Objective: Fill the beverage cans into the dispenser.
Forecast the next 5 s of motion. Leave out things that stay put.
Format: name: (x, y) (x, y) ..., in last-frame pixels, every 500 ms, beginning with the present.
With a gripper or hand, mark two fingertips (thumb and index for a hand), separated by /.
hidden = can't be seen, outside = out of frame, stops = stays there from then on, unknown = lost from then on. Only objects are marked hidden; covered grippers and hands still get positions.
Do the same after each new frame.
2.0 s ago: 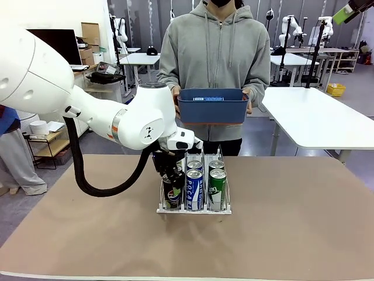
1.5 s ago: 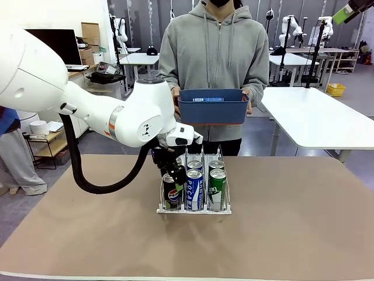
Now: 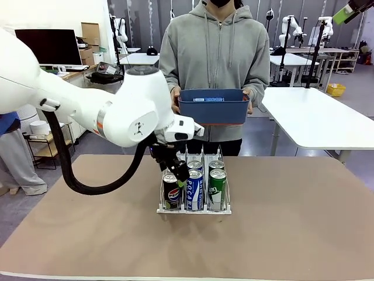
blue Pocari Sweat can: (208, 104) (208, 104) (209, 103) (207, 102) (205, 100) (204, 80) (175, 77) (146, 73) (140, 73) (139, 75) (141, 78)
blue plastic bin: (214, 107) (213, 107) (214, 106) (212, 105) (208, 104) (212, 103) (211, 101) (210, 100) (206, 100) (208, 102) (212, 103)
hand on the left: (179, 94)/(180, 109) (178, 94)/(179, 109) (178, 94)/(180, 109) (199, 95)/(203, 98) (199, 94)/(202, 98) (200, 78)/(205, 86) (181, 77)/(172, 83) (161, 75)/(139, 81) (156, 75)/(132, 80) (156, 76)/(132, 82) (157, 80)/(133, 85)
hand on the right: (243, 92)/(248, 108) (241, 91)/(248, 108) (243, 91)/(249, 107) (242, 90)/(247, 107) (240, 90)/(242, 107) (242, 89)/(246, 107) (241, 88)/(245, 106) (239, 86)/(244, 105) (235, 86)/(241, 105) (237, 87)/(243, 105) (242, 88)/(247, 107)
robot's left gripper: (182, 185)/(165, 170) (146, 140)/(135, 128) (112, 82)/(106, 70) (110, 67)/(102, 56) (111, 67)/(103, 56) (109, 48)/(99, 40) stops

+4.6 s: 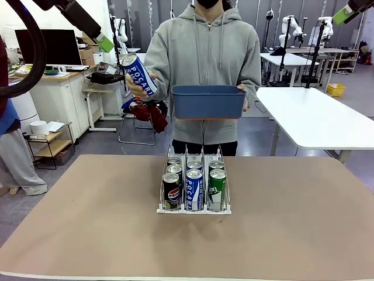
hand on the right: (237, 87)/(243, 105) (243, 89)/(248, 107) stops
robot's left gripper: (110, 50)/(100, 41) (110, 50)/(100, 41) (112, 50)/(102, 41) (122, 59)/(110, 47) (128, 66)/(116, 54) (129, 65)/(117, 53) (136, 72)/(124, 61) (142, 73)/(129, 63) (143, 80)/(131, 69) (144, 80)/(131, 69) (142, 78)/(139, 75)

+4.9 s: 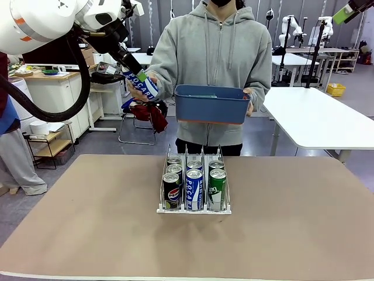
blue Pocari Sweat can: (140, 80) (140, 80) (139, 81) (138, 81) (138, 81) (138, 81) (138, 81) (138, 81) (138, 81) (148, 100) (160, 124)
blue plastic bin: (212, 104) (212, 104) (212, 105) (212, 105) (211, 105) (208, 103) (204, 102) (205, 99) (210, 99) stops
hand on the left: (157, 81)/(133, 87) (156, 82)/(132, 88) (155, 82)/(132, 88) (155, 83)/(131, 88) (155, 83)/(131, 88) (157, 85)/(139, 97) (161, 91)/(156, 117) (167, 88)/(168, 109) (173, 88)/(175, 105) stops
hand on the right: (243, 91)/(248, 109) (243, 91)/(248, 109) (244, 92)/(248, 110) (244, 92)/(248, 110) (242, 91)/(246, 110) (239, 90)/(244, 108) (236, 88)/(240, 107) (237, 85)/(241, 105) (241, 85)/(245, 104) stops
robot's left gripper: (141, 77)/(139, 76) (142, 79)/(134, 73) (142, 80)/(134, 73) (142, 80)/(134, 73) (142, 80)/(134, 74) (142, 80)/(134, 74) (142, 80)/(134, 74) (142, 80)/(134, 74) (142, 80)/(134, 74) (152, 88)/(143, 81) (166, 124)/(158, 114)

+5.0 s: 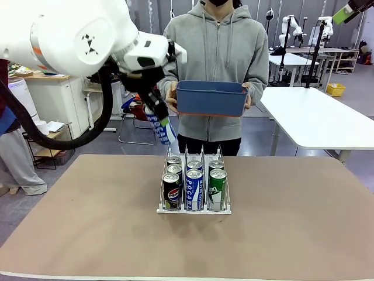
blue Pocari Sweat can: (160, 124) (165, 145) (167, 150) (176, 162) (185, 175) (191, 184) (192, 190) (191, 188) (192, 184) (192, 185) (192, 188)
robot's left gripper: (166, 124)/(158, 114) (169, 147)/(165, 134) (171, 151)/(166, 138) (189, 174)/(180, 160) (197, 185)/(188, 170) (197, 187)/(188, 172) (200, 193)/(191, 180) (198, 191)/(189, 178) (201, 183)/(192, 171) (197, 192)/(188, 181) (199, 192)/(190, 181)

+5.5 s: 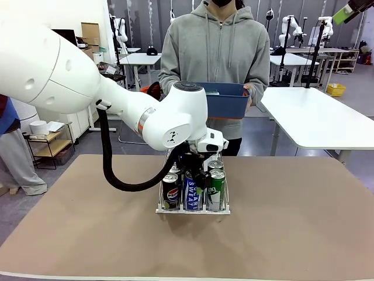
green Chilsung cider can: (204, 99) (204, 99) (204, 98) (204, 99) (204, 99) (203, 99) (202, 98) (204, 99) (207, 91) (210, 77) (226, 52)
hand on the right: (244, 87)/(247, 104) (244, 86)/(248, 104) (244, 85)/(248, 104) (244, 86)/(248, 104) (244, 87)/(248, 104) (244, 87)/(247, 105) (242, 85)/(255, 92) (223, 88)/(226, 94) (215, 85)/(210, 92) (216, 77)/(210, 84) (232, 55)/(222, 61)
robot's left gripper: (201, 193)/(187, 180) (200, 187)/(182, 171) (202, 186)/(185, 169) (202, 186)/(184, 168) (197, 167)/(179, 151) (160, 120)/(143, 106) (135, 83)/(116, 70) (143, 92)/(125, 78) (127, 55)/(112, 45) (118, 35)/(104, 26) (122, 38)/(108, 29)

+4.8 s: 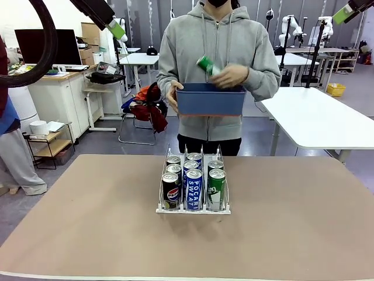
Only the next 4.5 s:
green Chilsung cider can: (213, 69) (252, 22) (280, 62) (280, 62) (279, 62) (279, 63) (281, 66) stops
blue plastic bin: (211, 100) (208, 98) (193, 98) (193, 99) (192, 101) (194, 102) (197, 103) stops
hand on the left: (183, 88)/(178, 107) (181, 86)/(175, 105) (168, 84)/(160, 102) (167, 86)/(159, 104) (167, 87)/(158, 105) (168, 88)/(160, 106) (171, 89)/(162, 107) stops
hand on the right: (217, 71)/(209, 79) (257, 32)/(247, 32) (269, 63)/(282, 75) (267, 63)/(281, 75) (264, 64)/(280, 76) (264, 66)/(280, 78) (266, 68)/(281, 80) stops
robot's right gripper: (343, 21)/(335, 21) (343, 21)/(335, 21) (343, 21)/(335, 21) (343, 21)/(335, 21) (343, 21)/(335, 21) (342, 24)/(333, 25) (321, 45)/(311, 48) (309, 53)/(299, 56) (297, 60)/(287, 63) (291, 66)/(281, 69)

